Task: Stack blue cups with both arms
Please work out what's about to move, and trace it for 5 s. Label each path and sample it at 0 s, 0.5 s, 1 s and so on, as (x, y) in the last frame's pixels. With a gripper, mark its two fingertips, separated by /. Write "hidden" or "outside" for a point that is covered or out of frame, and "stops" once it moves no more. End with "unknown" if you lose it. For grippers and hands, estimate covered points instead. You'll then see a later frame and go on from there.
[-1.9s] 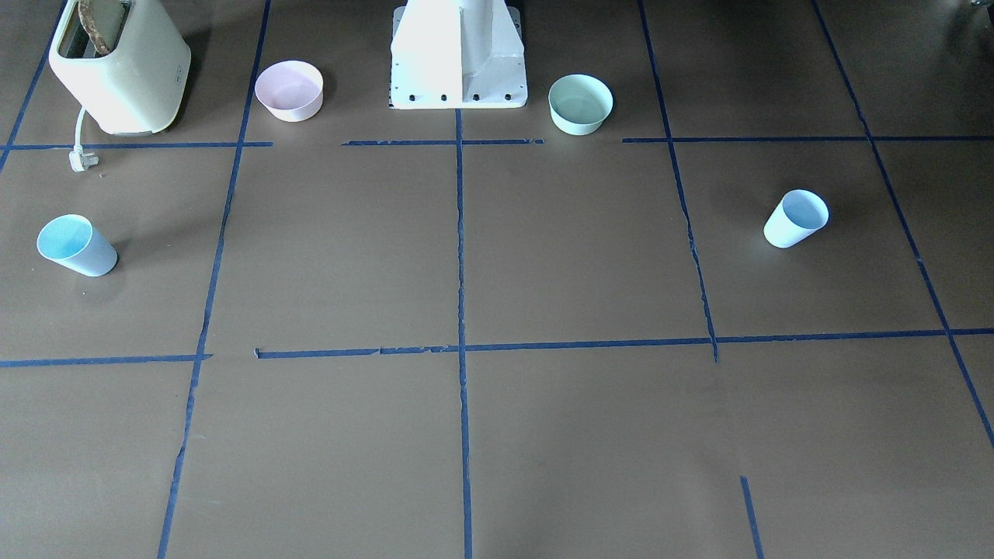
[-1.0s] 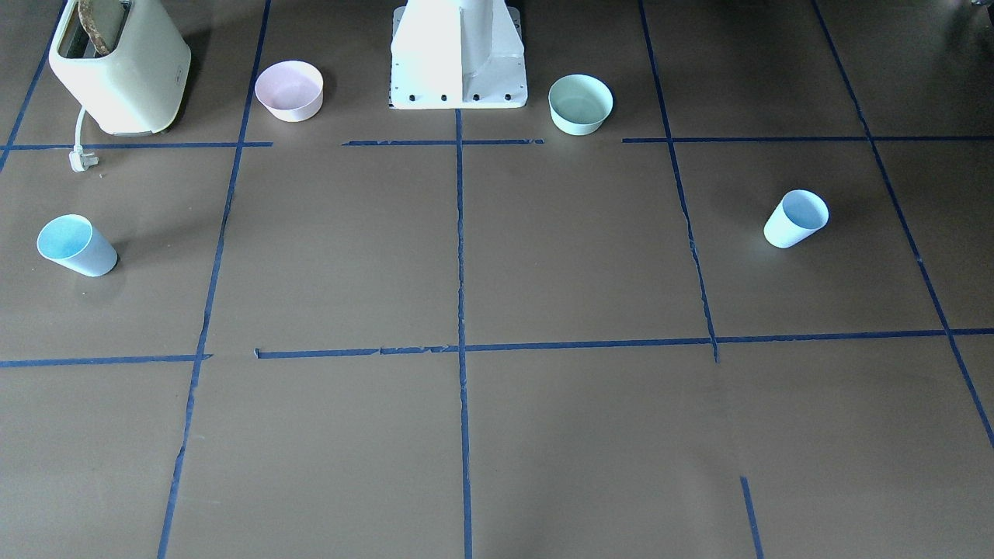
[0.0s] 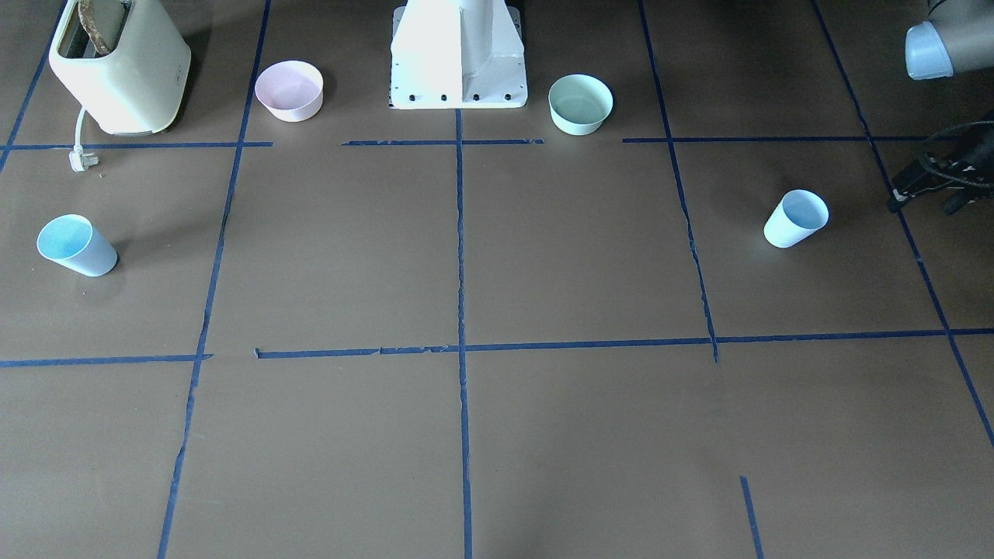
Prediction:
pale blue cup: (795, 219) (795, 219) (794, 219) (773, 223) (752, 227) (633, 228) (510, 233) (472, 245) (464, 247) stops
robot's left gripper: (936, 212)/(885, 209) (862, 214)/(816, 214) (837, 213)/(795, 214) (800, 217)/(793, 218) (760, 227)/(758, 227) (601, 225)/(599, 225) (489, 229)/(487, 230) (480, 241)/(474, 242) (499, 225)/(457, 228) (621, 200)/(562, 194) (834, 200)/(771, 186)

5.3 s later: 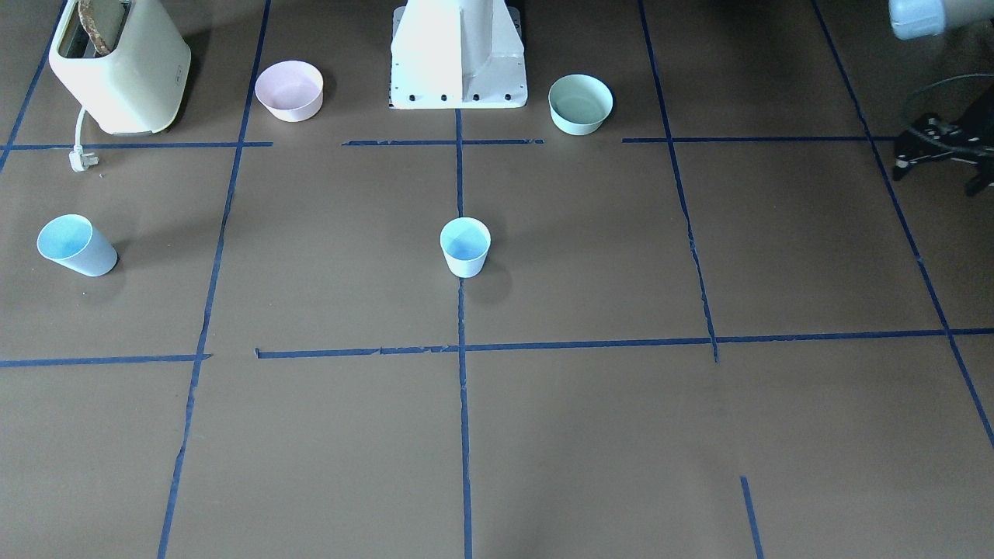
blue cup: (78, 245) (78, 245) (78, 245) (78, 245) (78, 245) (78, 245) (104, 247) (146, 247) (271, 233) (375, 222) (452, 213)
robot's left gripper: (957, 192)/(892, 177) outside outside outside outside outside outside outside outside stops
robot's right gripper: outside outside outside (35, 236)/outside (61, 242)/(4, 250) (75, 248)/(29, 254) (70, 249)/(67, 249) (149, 257)/(147, 258) (284, 242)/(282, 242) (397, 209)/(395, 209) (451, 209)/(449, 209)

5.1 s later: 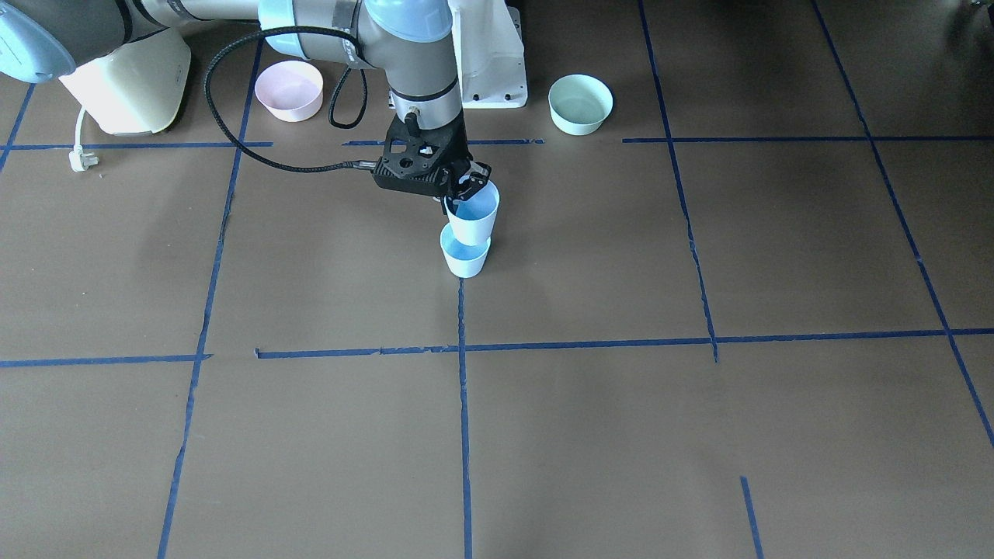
blue cup: (471, 211) (469, 221) (467, 232) (464, 242) stops
robot's right gripper: (451, 211)/(449, 210) (448, 218)/(439, 216) (467, 216)/(420, 208) (416, 225)/(357, 221) (192, 236)/(125, 247) outside outside stops

